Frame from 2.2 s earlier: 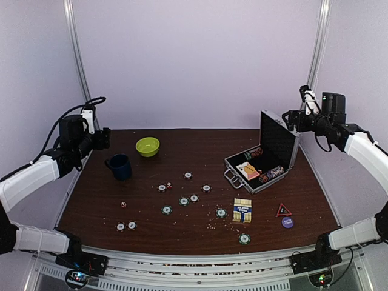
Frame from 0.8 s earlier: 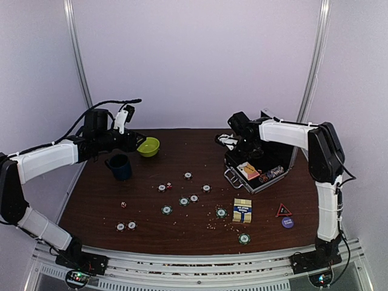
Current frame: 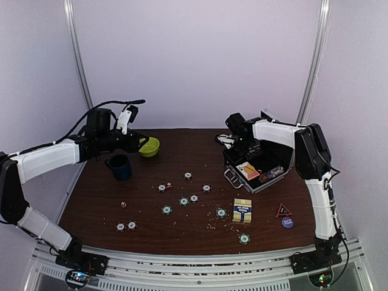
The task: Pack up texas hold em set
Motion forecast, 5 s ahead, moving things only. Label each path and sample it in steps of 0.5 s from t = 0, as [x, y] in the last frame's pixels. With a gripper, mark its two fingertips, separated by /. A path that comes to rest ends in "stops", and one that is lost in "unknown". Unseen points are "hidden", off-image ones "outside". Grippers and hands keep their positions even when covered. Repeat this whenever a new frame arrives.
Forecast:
aluminum poker case: [266, 155] [265, 155] [255, 156] [249, 157] [249, 157] [247, 157] [242, 157] stops
left gripper: [149, 138]/[137, 151] [149, 139]/[137, 152] [150, 140]/[138, 152] [150, 141]/[139, 153] [150, 141]/[139, 153] [151, 141]/[139, 154] [151, 142]/[140, 154] [152, 142]/[140, 154] [152, 145]/[141, 156] [153, 146]/[142, 157] [155, 147]/[143, 158]
right gripper: [227, 162]/[232, 165] [226, 163]/[231, 166] [219, 172]/[224, 174] [215, 176]/[220, 179] [215, 177]/[220, 179] [216, 181]/[223, 182] [220, 188]/[228, 188] [221, 188]/[230, 188] [234, 187]/[243, 188] [247, 206]/[254, 207] [224, 215]/[242, 216]

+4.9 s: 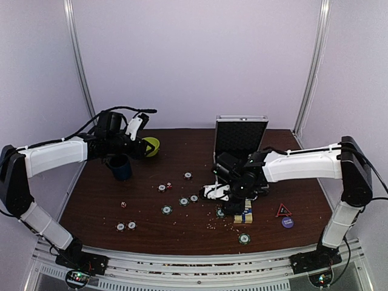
blue and yellow card box: [243, 212] [246, 212] [252, 214] [252, 213] [249, 215] [247, 217] [246, 218] [244, 214] [241, 204] [244, 169] [242, 163]
right gripper: [224, 213]/[241, 213] [231, 218]/[250, 220] [242, 215]/[259, 217] [246, 214]/[259, 216] [243, 219]/[255, 217] [241, 223]/[251, 218] [244, 225]/[252, 220] [243, 223]/[251, 217] [241, 213]/[249, 208] [245, 174]/[251, 170] [242, 169]/[249, 165]

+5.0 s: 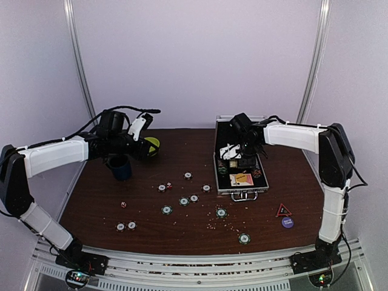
left gripper: [158, 149]/[146, 159] [159, 149]/[147, 159] [159, 149]/[147, 159] [160, 150]/[148, 160] [161, 150]/[148, 160] [166, 157]/[154, 168] [172, 163]/[160, 176] [179, 160]/[166, 174] [174, 151]/[165, 167] [177, 165]/[167, 180] [179, 165]/[168, 181]
right gripper: [242, 169]/[249, 164] [242, 166]/[249, 162] [241, 170]/[247, 165] [241, 170]/[247, 165] [239, 169]/[249, 165] [240, 173]/[252, 172] [242, 178]/[256, 180] [250, 187]/[267, 190] [281, 204]/[295, 204] [283, 214]/[296, 212] [281, 214]/[292, 212]

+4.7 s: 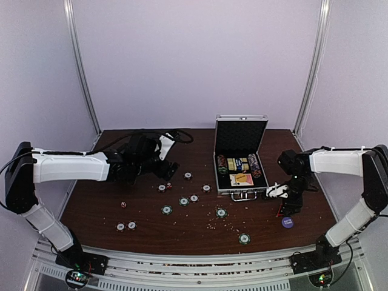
red and black triangle marker: [284, 211] [282, 209] [281, 206] [280, 205] [280, 205] [280, 205] [278, 201] [268, 176] [249, 168] [241, 163] [240, 163]
right gripper: [282, 215]/[294, 213] [280, 213]/[290, 212] [278, 211]/[287, 210] [277, 210]/[286, 208] [277, 210]/[286, 208] [277, 209]/[285, 208] [275, 205]/[282, 204] [265, 180]/[272, 179] [245, 170]/[252, 169] [237, 166]/[245, 165] [236, 166]/[244, 165]

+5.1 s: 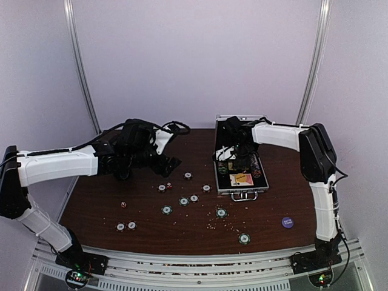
blue small blind button: [287, 222] [287, 222] [287, 222] [287, 222] [287, 222] [287, 222] [283, 221] [246, 212] [238, 212] stops
left gripper: [181, 161]/[166, 177] [180, 161]/[165, 176] [176, 155]/[162, 172] [185, 146]/[175, 162] [182, 155]/[171, 171] [182, 149]/[169, 165] stops
right gripper: [236, 167]/[244, 165] [235, 167]/[247, 166] [240, 173]/[253, 172] [267, 206]/[280, 204] [287, 226]/[299, 223] [292, 227]/[302, 223] [287, 223]/[298, 220] [253, 213]/[264, 210] [245, 213]/[256, 209] [241, 214]/[251, 210] [236, 216]/[247, 213]

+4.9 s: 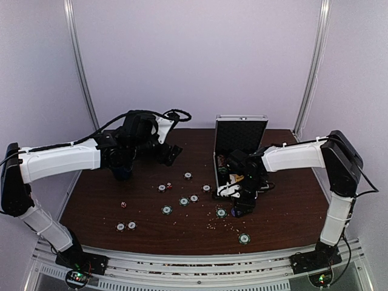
blue small blind button: [237, 212] [237, 212] hidden hidden hidden hidden hidden hidden hidden hidden [238, 162]
right gripper: [236, 216]/[247, 212] [234, 216]/[245, 213] [235, 217]/[244, 214] [235, 217]/[244, 214] [236, 213]/[244, 210] [235, 194]/[243, 191] [234, 168]/[242, 167] [234, 163]/[242, 163] [231, 165]/[242, 166] [230, 171]/[244, 175] [238, 162]/[252, 171]

